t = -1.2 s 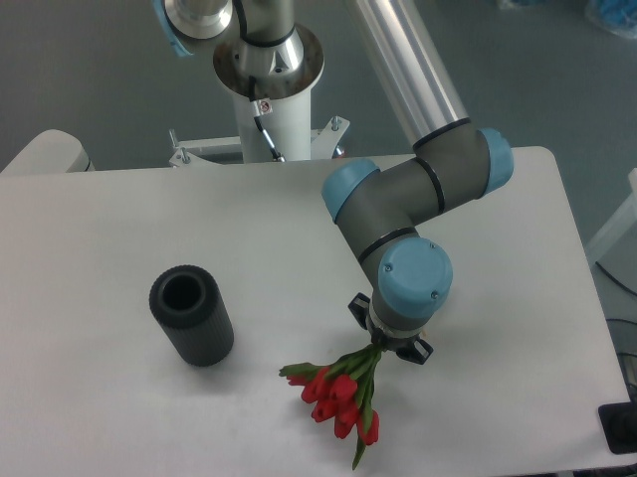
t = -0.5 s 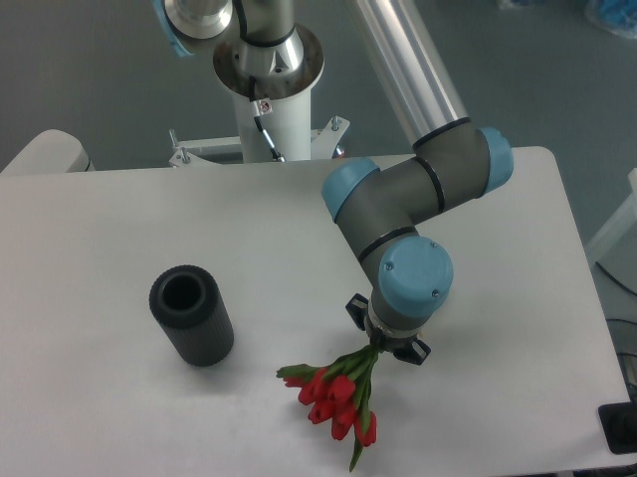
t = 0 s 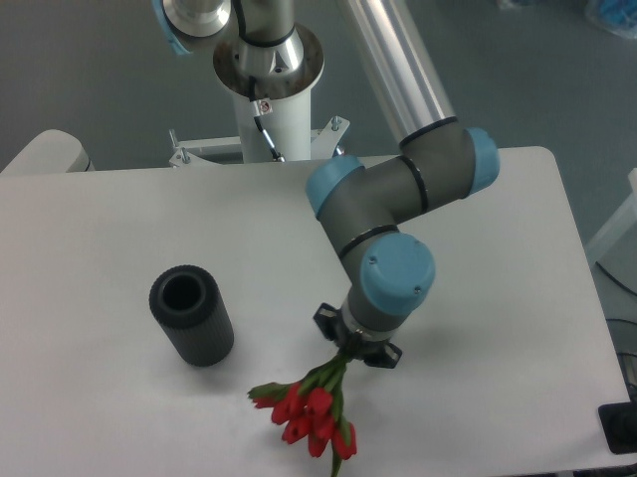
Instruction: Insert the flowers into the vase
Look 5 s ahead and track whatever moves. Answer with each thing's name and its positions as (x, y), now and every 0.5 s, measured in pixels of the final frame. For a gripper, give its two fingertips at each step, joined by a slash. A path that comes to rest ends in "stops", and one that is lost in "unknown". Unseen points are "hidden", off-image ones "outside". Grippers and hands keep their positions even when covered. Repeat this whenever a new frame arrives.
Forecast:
red tulip bouquet: (322, 399) (255, 427) (211, 424) (204, 375) (220, 287) (215, 234) (195, 220) (184, 214) (180, 214) (175, 226) (164, 250)
gripper: (346, 351)/(346, 351) (282, 394)/(282, 394) (231, 416)/(231, 416) (197, 368)/(197, 368) (202, 297)/(202, 297) (191, 266)/(191, 266) (179, 252)/(179, 252) (175, 253)/(175, 253) (174, 253)/(174, 253) (177, 261)/(177, 261) (159, 276)/(159, 275)

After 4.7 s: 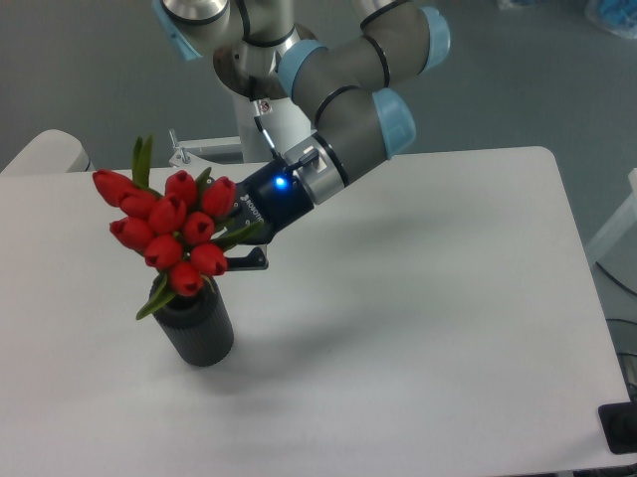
red tulip bouquet: (173, 232) (159, 259) (163, 271) (168, 281) (177, 295) stops
gripper: (176, 264)/(176, 264) (157, 280)/(157, 280) (164, 295)/(163, 291) (177, 309)/(160, 275) (200, 313)/(170, 259) (222, 313)/(190, 260) (273, 314)/(234, 263) (345, 331)/(300, 285) (427, 352)/(376, 314) (462, 365)/(413, 328) (460, 358)/(420, 315)

